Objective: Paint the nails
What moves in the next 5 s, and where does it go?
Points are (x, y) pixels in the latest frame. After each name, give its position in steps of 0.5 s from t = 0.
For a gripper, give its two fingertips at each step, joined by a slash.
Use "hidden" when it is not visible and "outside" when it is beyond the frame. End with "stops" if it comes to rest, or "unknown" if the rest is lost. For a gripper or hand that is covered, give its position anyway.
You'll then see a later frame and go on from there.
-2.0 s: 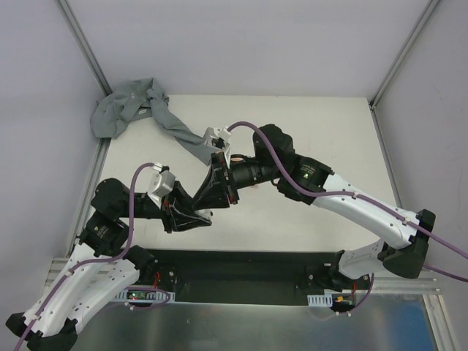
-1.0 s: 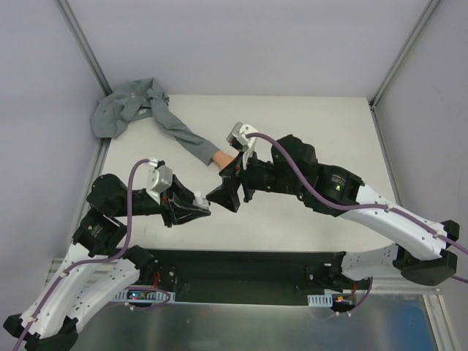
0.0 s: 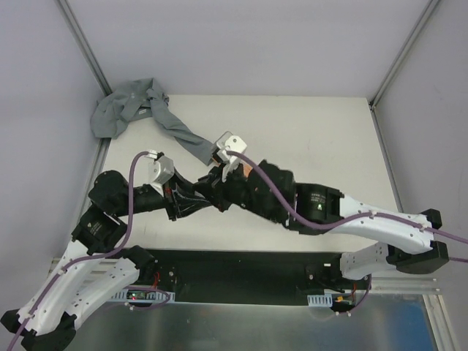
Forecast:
clear nail polish bottle with white cap: (202, 195) (204, 204) (202, 215) (204, 208) (202, 210) (199, 214) (201, 206) (205, 192) (204, 199) (202, 211) (203, 210)
robot's left gripper: (210, 189)/(211, 194) (214, 194)/(215, 199) (211, 220)/(209, 226) (212, 207)/(212, 214) (215, 191)/(217, 197) (210, 217)/(208, 224) (210, 219)/(209, 226) (213, 190)/(214, 196) (211, 207)/(211, 214) (210, 217)/(209, 223) (211, 211)/(211, 217)
robot's right gripper: (196, 183)/(197, 182) (207, 191)/(223, 174) (196, 218)/(195, 204) (196, 204)/(196, 201) (208, 190)/(212, 186) (206, 217)/(209, 186) (194, 218)/(194, 211) (204, 187)/(206, 186) (206, 201)/(220, 177) (200, 214)/(205, 189) (195, 204)/(195, 201)

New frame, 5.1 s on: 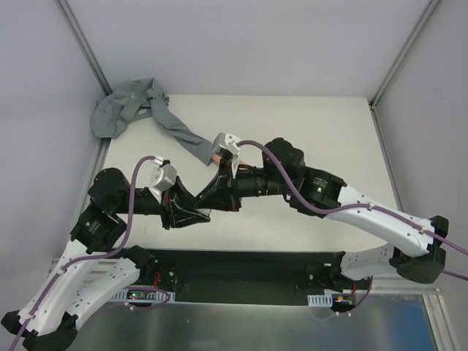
clear nail polish bottle with white cap: (203, 210) (200, 187) (200, 206) (200, 212) (202, 211) (203, 196) (200, 185) (203, 196) (202, 210) (202, 206) (202, 196)
robot's left gripper: (211, 209)/(211, 215) (208, 187)/(210, 192) (207, 207)/(208, 214) (206, 219)/(205, 226) (211, 213)/(210, 219) (211, 200)/(211, 206) (207, 182)/(209, 187) (210, 198)/(211, 204) (209, 210)/(209, 216) (208, 206)/(209, 212) (202, 190)/(207, 201)
robot's right gripper: (195, 202)/(195, 200) (201, 177)/(204, 175) (196, 195)/(211, 173) (203, 211)/(206, 184) (200, 206)/(202, 187) (198, 191)/(199, 189) (201, 174)/(205, 173) (201, 181)/(217, 168) (198, 203)/(200, 191) (194, 199)/(195, 198) (197, 184)/(200, 182)

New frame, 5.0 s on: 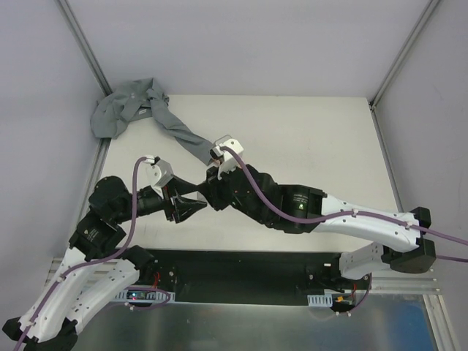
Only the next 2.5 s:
clear nail polish bottle with white cap: (202, 195) (266, 189) hidden hidden hidden hidden
robot's left gripper: (201, 188)/(207, 202) (186, 189)/(199, 216) (184, 189)/(198, 214) (181, 192)/(195, 217) stops
robot's right gripper: (200, 184)/(203, 182) (268, 178)/(271, 178) (280, 195)/(282, 195) (278, 197)/(282, 197) (272, 196)/(286, 195) (273, 186)/(297, 185)

